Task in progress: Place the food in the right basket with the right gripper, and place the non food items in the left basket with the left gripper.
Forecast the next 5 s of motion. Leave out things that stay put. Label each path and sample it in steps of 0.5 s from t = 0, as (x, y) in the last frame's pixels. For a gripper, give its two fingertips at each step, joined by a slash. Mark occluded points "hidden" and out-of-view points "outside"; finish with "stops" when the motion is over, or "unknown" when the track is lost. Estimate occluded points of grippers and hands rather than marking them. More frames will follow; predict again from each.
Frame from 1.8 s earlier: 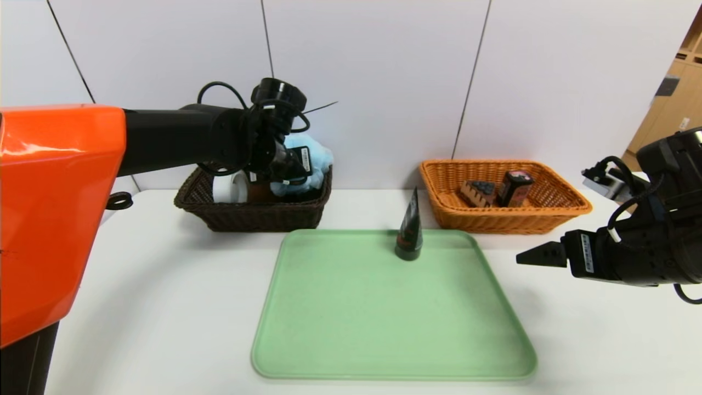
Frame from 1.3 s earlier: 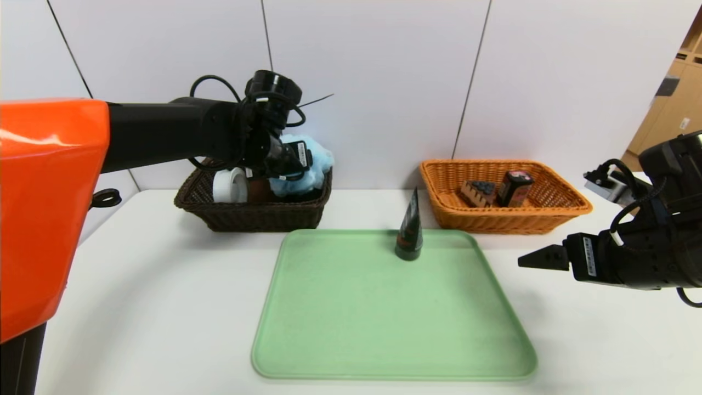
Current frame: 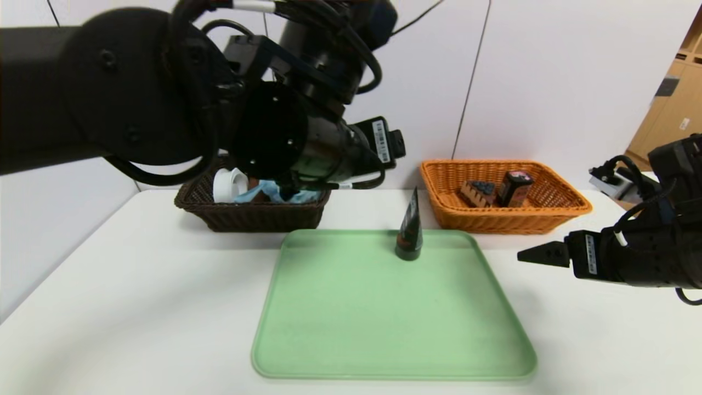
black cosmetic tube: (409, 229) (409, 229) hidden hidden hidden hidden hidden hidden hidden hidden (404, 158)
robot's left gripper: (327, 167)/(392, 150) (381, 198)/(450, 188) (378, 204)/(437, 210) (385, 214)/(443, 223) (392, 218)/(448, 229) (391, 215)/(444, 224) (386, 215)/(436, 223) (387, 213)/(432, 220) (403, 217)/(414, 219) (404, 210)/(413, 211) (378, 148)/(390, 149)
robot's right gripper: (527, 265)/(580, 271) (522, 252)/(573, 260) (524, 251)/(575, 260) (525, 251)/(577, 260) (526, 253)/(577, 261) (525, 255)/(576, 263) (525, 256)/(576, 264) (524, 257)/(575, 265) stops

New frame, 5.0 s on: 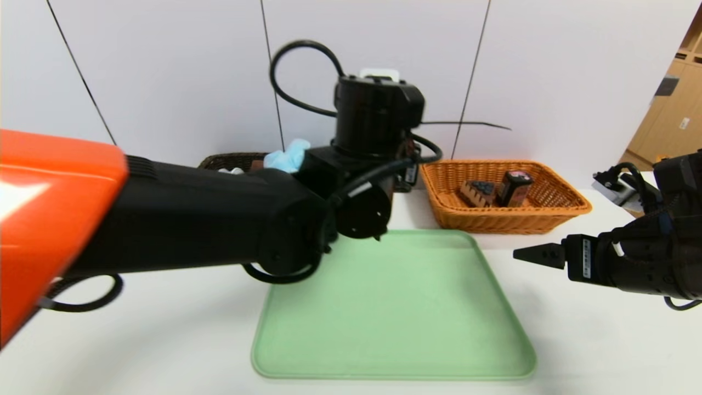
black cosmetic tube: (404, 158) (258, 125) (237, 136) (225, 149) (223, 163) (223, 176) (223, 189) stops
robot's left gripper: (378, 148)/(390, 149) (259, 115)/(270, 114) (209, 124)/(219, 122) (220, 142)/(229, 140) (230, 148)/(238, 146) (226, 154)/(252, 150) (197, 132)/(239, 125) (56, 157)/(130, 155) outside outside outside
robot's right gripper: (522, 262)/(574, 269) (522, 263)/(573, 270) (523, 262)/(574, 270) (522, 262)/(573, 269) (520, 264)/(572, 270) (520, 264)/(571, 271) (519, 233)/(569, 240) (543, 203)/(600, 194) (676, 239)/outside outside outside

